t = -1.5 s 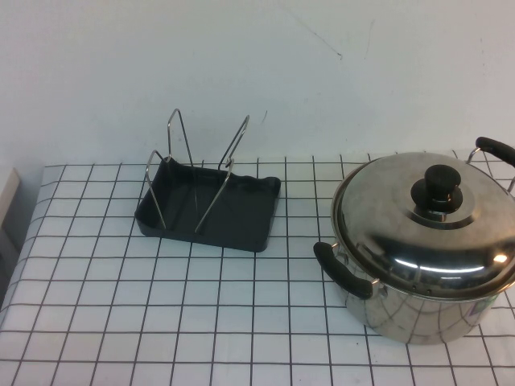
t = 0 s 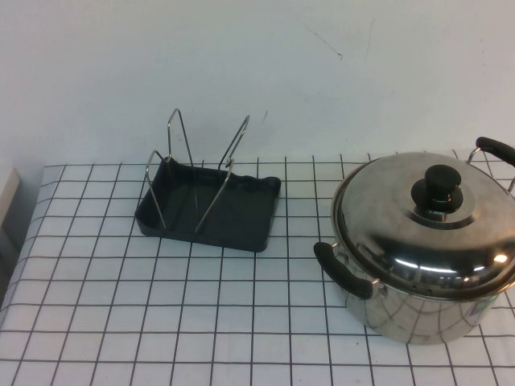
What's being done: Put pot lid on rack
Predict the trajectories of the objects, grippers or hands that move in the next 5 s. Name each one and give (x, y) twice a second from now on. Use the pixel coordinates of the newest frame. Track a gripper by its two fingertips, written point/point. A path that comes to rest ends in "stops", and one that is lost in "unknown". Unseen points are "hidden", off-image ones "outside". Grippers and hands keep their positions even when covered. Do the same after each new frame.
steel pot lid with black knob: (429, 222) (429, 222) (429, 222) (430, 221) (431, 220) (429, 158) (376, 159) (289, 203) (239, 230) (234, 192) (220, 118)
left gripper: outside outside (31, 166)/(18, 163) (65, 171)/(52, 167) (100, 176)/(87, 170) (126, 172)/(112, 166) (153, 180)/(134, 176) (181, 195)/(153, 196) (209, 203)/(176, 205) (231, 171)/(200, 170) (237, 107)/(211, 105)
right gripper: outside outside (507, 136)/(463, 180) (474, 149)/(443, 185) (442, 162)/(423, 190) (460, 85)/(441, 124) (416, 79)/(399, 129) (330, 120)/(318, 180) (273, 149)/(263, 224) (301, 108)/(288, 198) (356, 39)/(340, 127)

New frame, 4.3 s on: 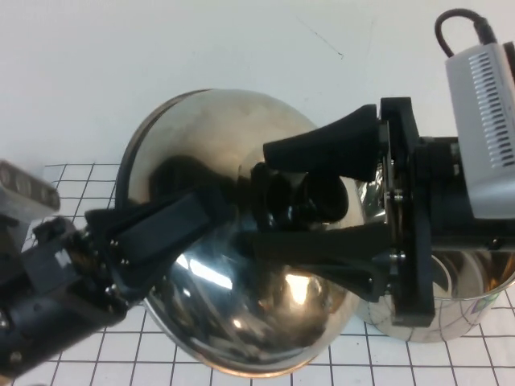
steel pot lid with black knob: (241, 232) (225, 133) (211, 94) (201, 97) (195, 123) (195, 132) (195, 141) (195, 148) stops
left gripper: (224, 201)/(192, 201) (240, 125)/(213, 122) (232, 80)/(207, 79) (223, 81)/(201, 78) (216, 105)/(196, 101) outside outside outside (36, 135)/(20, 133) (62, 306)/(49, 298) (68, 369)/(56, 361)
right gripper: (265, 154)/(254, 244) (356, 39)/(340, 127) outside outside outside outside outside outside outside outside outside

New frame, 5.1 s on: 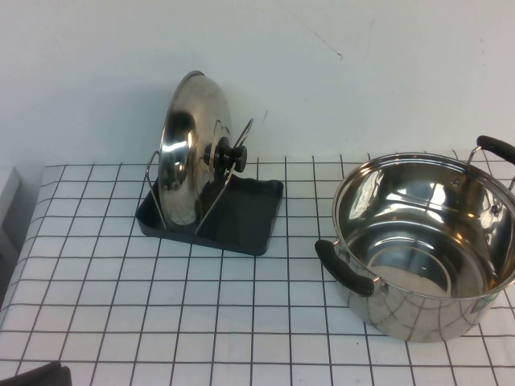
left gripper: (68, 374)/(56, 366) (19, 351)/(8, 343) (4, 372)/(0, 368) outside outside outside outside outside outside outside outside

